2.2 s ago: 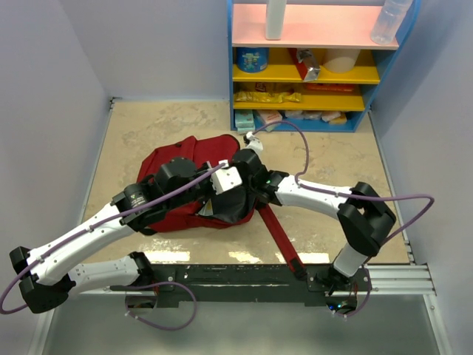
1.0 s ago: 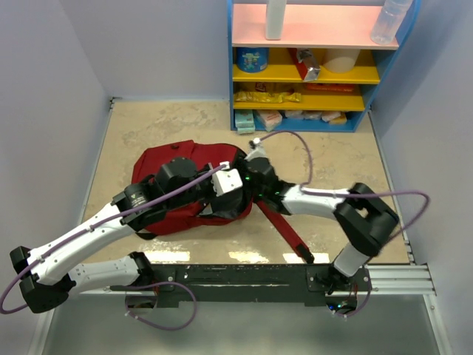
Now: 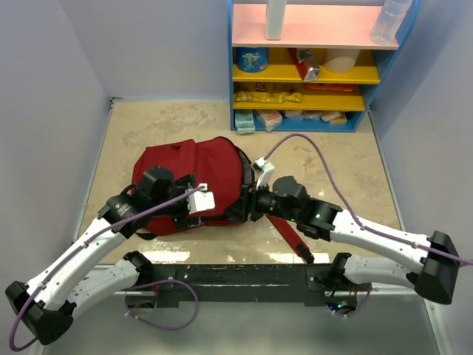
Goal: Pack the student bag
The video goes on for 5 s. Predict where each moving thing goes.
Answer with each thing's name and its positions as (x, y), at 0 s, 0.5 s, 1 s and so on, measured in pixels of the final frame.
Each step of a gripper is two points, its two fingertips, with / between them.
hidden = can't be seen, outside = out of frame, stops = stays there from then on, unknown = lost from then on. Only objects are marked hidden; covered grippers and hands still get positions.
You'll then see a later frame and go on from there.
robot's left gripper: (195, 191)/(199, 217) (194, 207)/(196, 213) (197, 210)/(197, 211) stops
robot's right gripper: (224, 208)/(233, 204) (211, 220)/(220, 216) (206, 222)/(215, 218) (208, 223)/(217, 219) (208, 214)/(217, 211) (211, 222)/(221, 219) (204, 223)/(213, 218) (199, 217)/(203, 215) (198, 221)/(202, 219) (198, 226)/(205, 222) (194, 228)/(199, 225)

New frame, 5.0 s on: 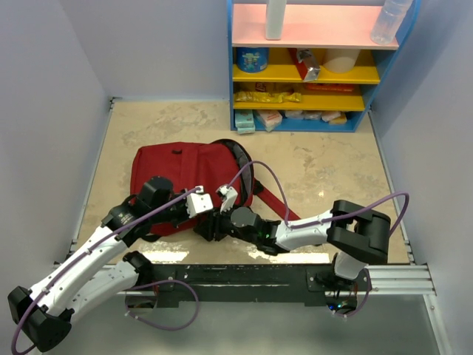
robot's left gripper: (196, 211)/(197, 211) (195, 206)/(199, 219) (195, 214)/(197, 229) (203, 221)/(203, 222) (198, 211)/(200, 227) (201, 207)/(203, 223) (202, 210)/(203, 223) (206, 215)/(206, 216) (201, 216)/(201, 217) (194, 218)/(194, 218) (192, 212)/(192, 213)
robot's right gripper: (194, 228)/(199, 225) (193, 223)/(194, 223) (203, 219)/(203, 219) (206, 221)/(206, 221) (206, 221)/(206, 221) (205, 222)/(205, 222) (205, 223)/(205, 223) (207, 224)/(207, 224) (231, 198)/(231, 198) (246, 186)/(246, 186) (256, 197)/(256, 197)

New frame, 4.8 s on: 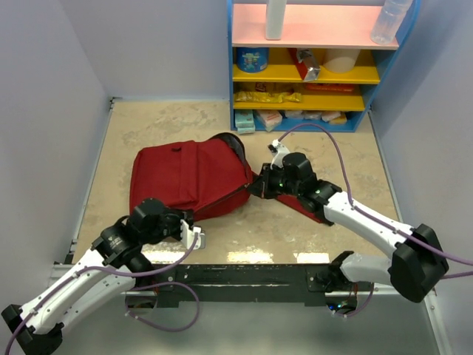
red backpack: (190, 180) (197, 184) (200, 186) (199, 187) (199, 187) (201, 191) (206, 196) (210, 194) stops
robot's left gripper: (191, 213)/(191, 214) (185, 202)/(186, 226) (227, 197)/(228, 226) (243, 200)/(247, 227) (249, 212)/(249, 213) (249, 230)/(249, 230) (242, 252)/(242, 252) (235, 243)/(235, 243) (256, 212)/(253, 241) (274, 200)/(281, 220) (276, 197)/(277, 198)
robot's right gripper: (250, 187)/(250, 187) (260, 205)/(260, 205) (251, 209)/(251, 209) (254, 209)/(254, 209) (255, 207)/(255, 207) (261, 199)/(261, 199) (268, 179)/(268, 179) (284, 176)/(284, 176) stops

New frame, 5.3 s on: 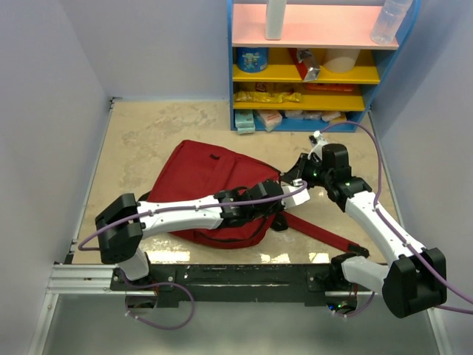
robot's left gripper: (276, 198)/(276, 198) (269, 183)/(281, 208) (269, 205)/(270, 208) (269, 212)/(270, 212) (264, 227)/(264, 228) (259, 230)/(258, 231) (267, 198)/(273, 222) (270, 186)/(280, 201) (272, 200)/(282, 220) (271, 208)/(271, 208) (274, 213)/(274, 213)
robot's right gripper: (282, 177)/(282, 177) (282, 177)/(282, 177) (281, 178)/(281, 178) (281, 179)/(281, 179) (269, 172)/(269, 172) (254, 174)/(254, 174) (265, 166)/(265, 166) (266, 169)/(266, 169) (265, 169)/(265, 169) (265, 168)/(265, 168) (254, 167)/(254, 167)

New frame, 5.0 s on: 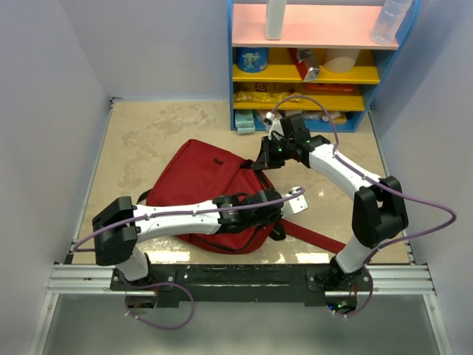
red backpack: (212, 197) (212, 197) (212, 197) (213, 197) (215, 201) (217, 205) (218, 207) (219, 208) (218, 205) (214, 198) (209, 195)
robot's left gripper: (274, 213)/(274, 213) (273, 216)/(273, 216) (275, 221)/(275, 221) (278, 218)/(278, 218) (280, 223)/(280, 223) (283, 236)/(283, 236) (262, 183)/(270, 207) (232, 174)/(237, 200) (233, 163)/(238, 187) (226, 160)/(234, 183) (201, 151)/(216, 170)
robot's right gripper: (254, 167)/(254, 167) (252, 167)/(252, 167) (257, 166)/(257, 166) (258, 164)/(258, 164) (249, 157)/(250, 157) (249, 142)/(250, 142) (269, 151)/(287, 153) (270, 183)/(288, 186) (268, 201)/(284, 201) (274, 194)/(280, 194) (257, 164)/(268, 164)

